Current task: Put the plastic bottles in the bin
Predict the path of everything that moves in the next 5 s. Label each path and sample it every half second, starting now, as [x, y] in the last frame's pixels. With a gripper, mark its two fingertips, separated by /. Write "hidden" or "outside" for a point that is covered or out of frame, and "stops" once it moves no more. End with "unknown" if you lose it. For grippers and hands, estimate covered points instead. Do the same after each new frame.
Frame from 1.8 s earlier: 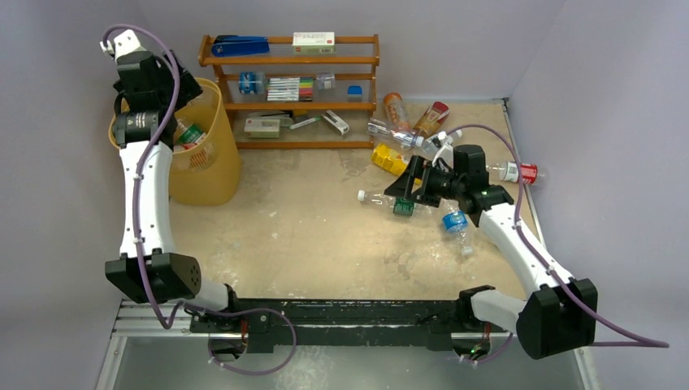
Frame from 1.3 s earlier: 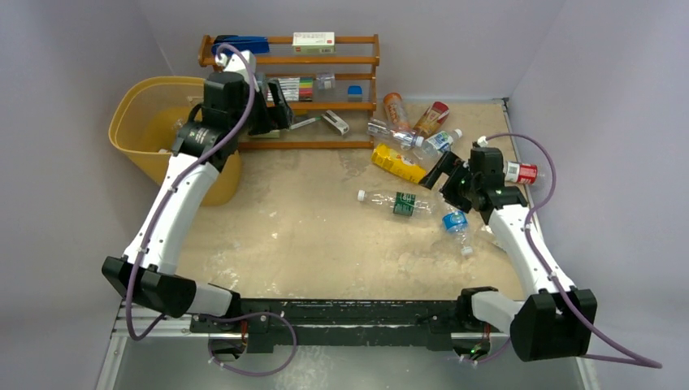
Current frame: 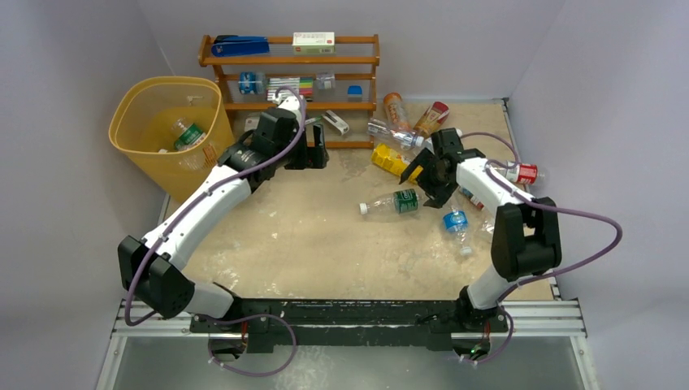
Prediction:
clear bottle with green label: [394, 203] [392, 211] [386, 217] [382, 219] [382, 218] [383, 217] [372, 199] [339, 150] [266, 103] [185, 77] [174, 102]
robot's left gripper: [297, 157]/[327, 157] [313, 167]/[343, 170] [324, 188]/[353, 194] [333, 204]/[361, 210] [351, 205]/[377, 203] [362, 213]/[388, 212] [374, 210]/[386, 210] [344, 174]/[358, 173] [256, 88]/[273, 83] [161, 82]/[174, 70] [145, 93]/[162, 74]
robot's right gripper: [402, 183]/[424, 203] [396, 192]/[419, 210] [380, 207]/[398, 216] [373, 200]/[399, 212] [398, 179]/[424, 197] [417, 175]/[441, 196] [413, 177]/[437, 198] [412, 178]/[436, 198] [410, 179]/[433, 199] [405, 185]/[428, 205] [398, 186]/[422, 205]

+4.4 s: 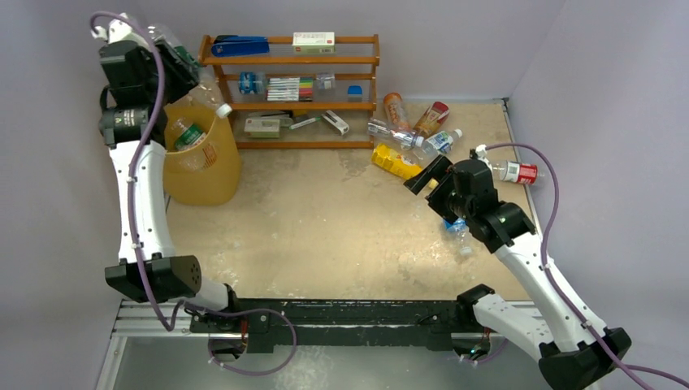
clear bottle with green label: [188, 70] [177, 95] [171, 109] hidden hidden hidden [189, 134] stops
yellow bottle: [402, 166] [402, 166] [402, 166] [402, 166] [402, 166] [402, 166] [393, 170] [371, 174] [357, 164] stops
robot's left gripper: [180, 79]/[195, 69] [152, 88]/[164, 74] [136, 101]/[158, 78] [213, 102]/[238, 86] [246, 146]/[273, 136] [254, 161]/[280, 153] [264, 165]/[291, 159] [290, 184]/[316, 179] [308, 176]/[333, 172] [322, 140]/[347, 140] [320, 165]/[345, 161]
robot's right gripper: [406, 183]/[430, 202] [400, 186]/[424, 205] [397, 187]/[422, 205] [413, 157]/[438, 173] [414, 148]/[431, 158] [418, 151]/[428, 157] [416, 163]/[426, 169] [389, 195]/[399, 199] [385, 188]/[402, 196] [379, 176]/[403, 186] [392, 168]/[416, 179]

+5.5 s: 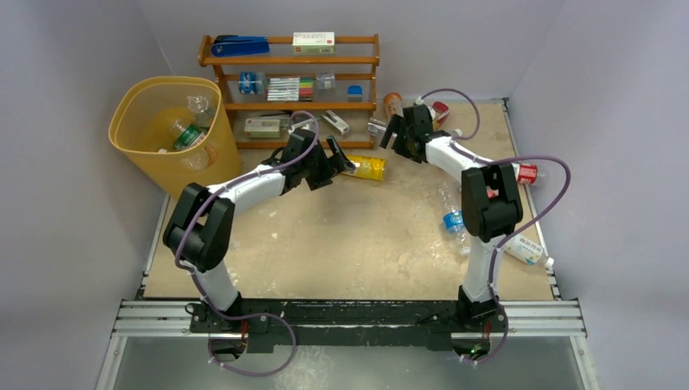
yellow bottle: [356, 166] [352, 173] [346, 182] [339, 172] [317, 129] [237, 89] [173, 87] [113, 91] [167, 133] stops
slim clear bottle with white cap: [397, 136] [393, 151] [387, 168] stops
robot's left gripper: [332, 181]/[354, 167] [335, 179]/[354, 161] [340, 193]/[360, 177] [341, 197]/[358, 190] [321, 153]/[343, 147] [244, 112]/[264, 100] [179, 111]/[198, 94] [142, 124]/[165, 108] [131, 131]/[161, 112] [171, 114]/[203, 99] [239, 131]/[270, 122]
robot's right gripper: [384, 145]/[407, 155] [379, 164]/[402, 171] [376, 175]/[400, 181] [381, 174]/[405, 180] [387, 165]/[412, 172] [389, 176]/[413, 183] [387, 177]/[411, 184] [382, 182]/[406, 189] [380, 184]/[404, 190] [379, 175]/[404, 182] [378, 145]/[401, 150]

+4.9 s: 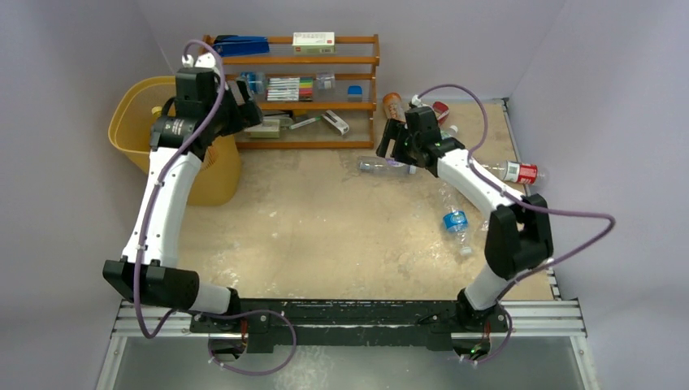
slim clear bottle with white cap: [386, 166] [386, 166] [384, 179] [380, 200] [375, 217] [375, 217] [376, 217] [380, 212] [341, 185] [268, 105] [183, 82]
robot's left gripper: [231, 124]/[262, 114] [260, 160]/[290, 154] [287, 174]/[316, 171] [330, 218]/[354, 211] [351, 221]/[371, 207] [349, 222]/[368, 206] [361, 217]/[380, 201] [372, 210]/[385, 204] [333, 184]/[348, 180] [254, 99]/[270, 91] [147, 80]/[162, 66]
robot's right gripper: [379, 151]/[404, 157] [375, 143]/[390, 146] [380, 168]/[395, 170] [385, 188]/[402, 192] [373, 207]/[389, 211] [372, 215]/[386, 220] [372, 217]/[386, 223] [381, 215]/[396, 220] [387, 205]/[402, 211] stops

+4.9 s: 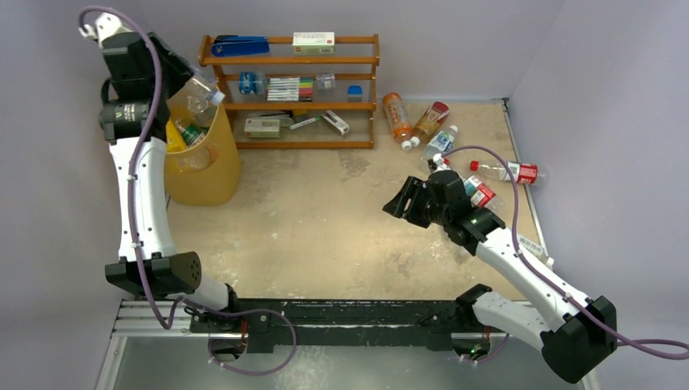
slim clear bottle with white cap: [195, 78] [150, 96] [145, 104] [176, 120] stops
clear bottle with blue label: hidden [455, 221] [455, 221] [455, 221] [455, 221] [455, 221] [455, 221] [450, 222] [427, 218] [402, 202] [378, 188]
robot's left gripper: [169, 75]/[184, 62] [119, 92]/[137, 80] [116, 99]/[138, 89] [117, 98]/[150, 83] [204, 88]/[234, 75] [289, 132]/[318, 130] [301, 158]/[330, 158] [299, 161]/[328, 161] [300, 171]/[329, 172] [324, 187]/[348, 189] [346, 189]/[368, 195]
robot's right gripper: [384, 208]/[400, 213] [380, 212]/[396, 217] [377, 210]/[393, 215] [377, 211]/[392, 215] [373, 198]/[399, 206] [412, 178]/[439, 191] [438, 190]/[467, 201] [431, 199]/[459, 207] [417, 202]/[434, 206] [393, 185]/[406, 189] [370, 169]/[378, 176]

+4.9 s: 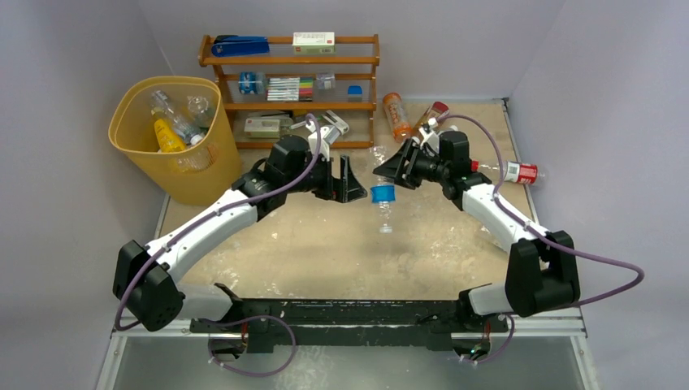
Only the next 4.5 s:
clear bottle with blue label: [382, 191] [361, 178] [353, 178] [334, 157] [276, 92] [202, 64] [157, 86] [151, 110] [152, 122] [149, 123]
robot's left gripper: [344, 187]/[366, 193] [346, 189]/[369, 195] [347, 184]/[363, 188] [332, 169]/[350, 173] [269, 97]/[290, 96] [181, 71]/[202, 62] [140, 91]/[162, 82] [130, 111]/[162, 97] [133, 105]/[167, 89] [203, 98]/[236, 87]
robot's right gripper: [374, 171]/[383, 178] [353, 159]/[358, 167] [345, 159]/[350, 167] [352, 159]/[364, 173] [368, 165]/[384, 177] [368, 179]/[386, 191] [358, 188]/[377, 200] [355, 189]/[374, 201] [353, 189]/[373, 201] [370, 167]/[393, 180]

